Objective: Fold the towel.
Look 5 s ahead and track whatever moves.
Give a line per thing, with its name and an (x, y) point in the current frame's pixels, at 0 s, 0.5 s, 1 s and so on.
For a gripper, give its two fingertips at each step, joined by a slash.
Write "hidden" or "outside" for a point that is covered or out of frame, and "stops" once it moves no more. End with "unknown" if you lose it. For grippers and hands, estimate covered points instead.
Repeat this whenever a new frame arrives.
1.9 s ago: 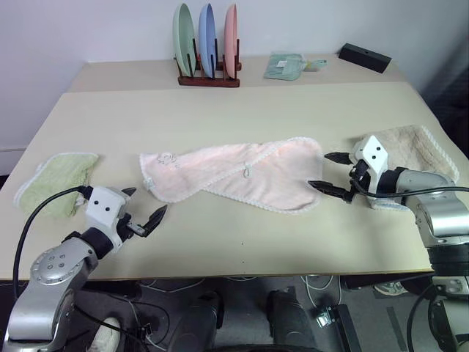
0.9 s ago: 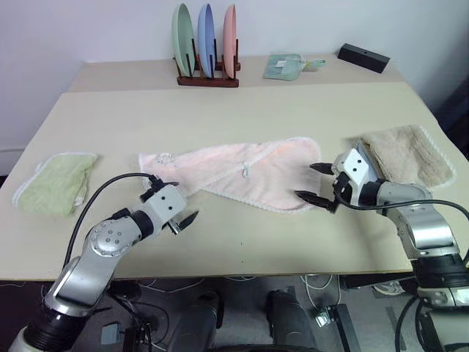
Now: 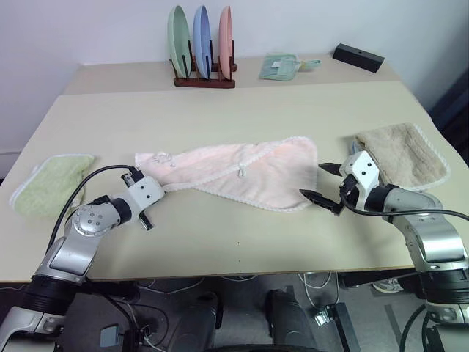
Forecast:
pink towel: (234, 172) (218, 180) (215, 181) (228, 171) (202, 91) (200, 103) (207, 142) (214, 181) (214, 180) (214, 179) (230, 177)
left gripper: (163, 190)/(166, 192) (130, 207)/(133, 209) (130, 209)/(133, 212) (125, 172)/(127, 175) (84, 96)/(87, 98) (86, 107)/(90, 110) (100, 142)/(106, 146) (114, 177)/(122, 183) (137, 169)/(157, 185) (199, 175)/(217, 199) (209, 180)/(227, 205)
right gripper: (318, 165)/(299, 190) (307, 125)/(292, 155) (292, 147)/(290, 157) (301, 127)/(302, 131) (316, 55)/(317, 59) (313, 70)/(313, 76) (304, 109)/(304, 117) (296, 149)/(295, 158) (309, 164)/(297, 181) (318, 195)/(297, 202) (330, 180)/(319, 186)

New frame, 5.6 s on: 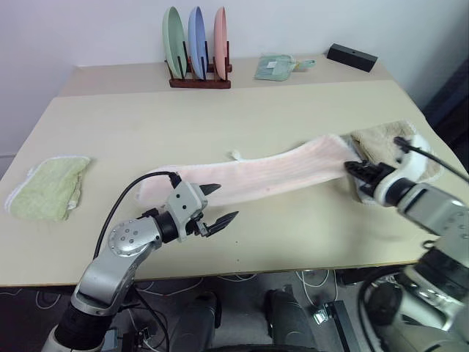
pink towel: (249, 175) (234, 180) (227, 183) (227, 183) (226, 185) (230, 184) (234, 184) (222, 180) (210, 177) (218, 180) (218, 181)
left gripper: (221, 186)/(239, 212) (224, 184)/(241, 210) (221, 188)/(238, 214) (214, 187)/(233, 210) (193, 195)/(215, 210) (157, 209)/(177, 202) (167, 179)/(171, 181) (179, 167)/(182, 169) (191, 155)/(193, 156) (240, 191)/(244, 191) (213, 171)/(220, 174)
right gripper: (344, 163)/(345, 166) (272, 180)/(270, 183) (255, 187)/(249, 197) (277, 161)/(273, 167) (252, 173)/(249, 182) (250, 148)/(238, 183) (240, 163)/(230, 200) (242, 166)/(232, 204) (243, 170)/(234, 208) (254, 172)/(243, 207) (240, 161)/(234, 177)

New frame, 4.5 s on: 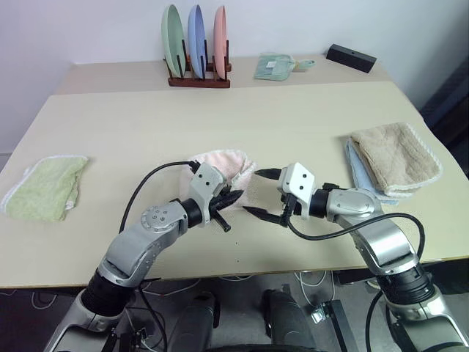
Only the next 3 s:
pink towel: (218, 180) (218, 181) (217, 183) (217, 185) (223, 182) (221, 176) (76, 162)
left gripper: (240, 191)/(244, 191) (213, 171)/(220, 174) (199, 175)/(208, 178) (181, 176)/(190, 177) (192, 180)/(196, 181) (197, 177)/(200, 179) (61, 165)/(65, 166)
right gripper: (254, 172)/(243, 207) (240, 161)/(234, 177) (232, 168)/(228, 174) (255, 169)/(244, 185) (252, 166)/(239, 201) (253, 173)/(241, 208) (254, 176)/(242, 210)

